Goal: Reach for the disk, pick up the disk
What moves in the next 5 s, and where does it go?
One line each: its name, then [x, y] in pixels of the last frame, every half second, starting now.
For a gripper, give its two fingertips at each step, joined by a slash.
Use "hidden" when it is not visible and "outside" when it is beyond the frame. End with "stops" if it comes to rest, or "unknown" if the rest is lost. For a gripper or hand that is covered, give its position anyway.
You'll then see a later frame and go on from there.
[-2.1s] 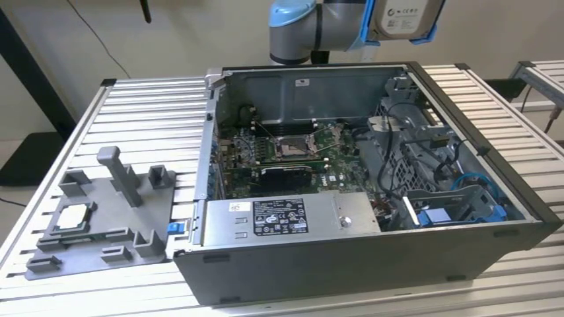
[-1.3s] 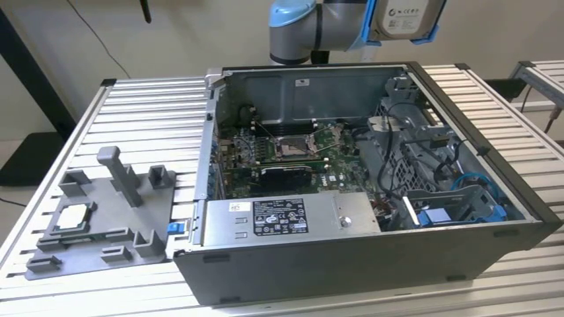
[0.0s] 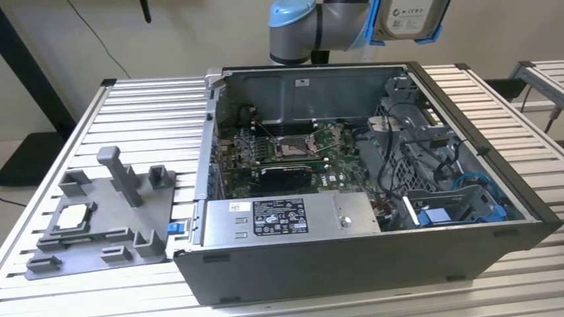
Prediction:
hard disk in blue caddy: [414, 0] [415, 0] [416, 0] [419, 0] [421, 0] [427, 4] [431, 9] [434, 14] [437, 20] [439, 26] [442, 32]
gripper: outside outside outside outside outside outside outside [420, 5]/[420, 5] [421, 12]/[421, 12] [422, 19]/[422, 19] [423, 27]/[423, 27]

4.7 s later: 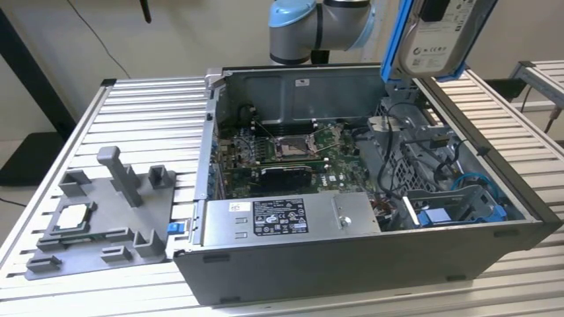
hard disk in blue caddy: [441, 28] [443, 35] [445, 42] [447, 50] [452, 59] [457, 68] [462, 74] [470, 83] [478, 92] [483, 104] [488, 116]
gripper: [423, 22]/[423, 22] [424, 30]/[424, 30] [425, 38]/[425, 38] [427, 47]/[427, 47] [429, 57]/[429, 57] [431, 66]/[431, 66] [436, 76]/[436, 76] [444, 81]/[444, 81] [453, 90]/[453, 90] [461, 104]/[461, 104] [465, 118]/[465, 118]

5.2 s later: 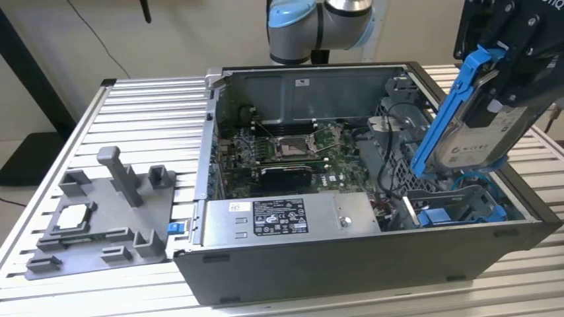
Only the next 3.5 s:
hard disk in blue caddy: [490, 121] [489, 127] [488, 132] [492, 138] [495, 142] [499, 147] stops
gripper: [465, 122]/[465, 122] [464, 129]/[464, 129] [464, 135]/[464, 135] [465, 141]/[465, 141] [471, 146]/[471, 146] [474, 153]/[474, 153] stops

